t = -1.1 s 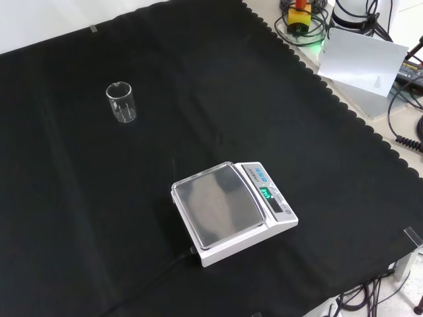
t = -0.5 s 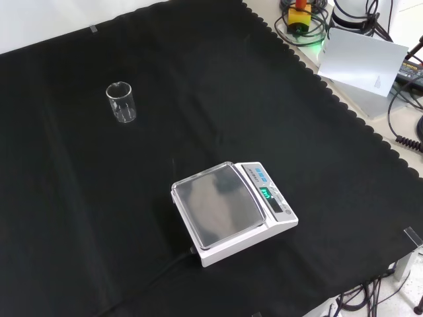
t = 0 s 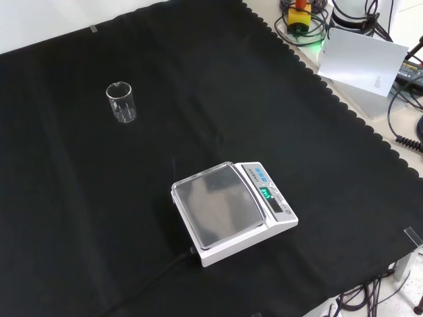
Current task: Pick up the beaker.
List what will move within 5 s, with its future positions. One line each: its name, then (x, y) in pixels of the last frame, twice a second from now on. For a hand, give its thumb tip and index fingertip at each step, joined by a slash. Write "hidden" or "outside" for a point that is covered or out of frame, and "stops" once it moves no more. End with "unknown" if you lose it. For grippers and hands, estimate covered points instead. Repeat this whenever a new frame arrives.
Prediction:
white robot hand: outside (206, 7)/(147, 0) (173, 44)/(108, 20) (143, 68)/(85, 50) (128, 88)/(77, 73) (129, 96)/(79, 82) (132, 102)/(83, 89) (132, 107)/(85, 94) (133, 111)/(87, 98) (131, 111)/(95, 101) (129, 110)/(97, 100)

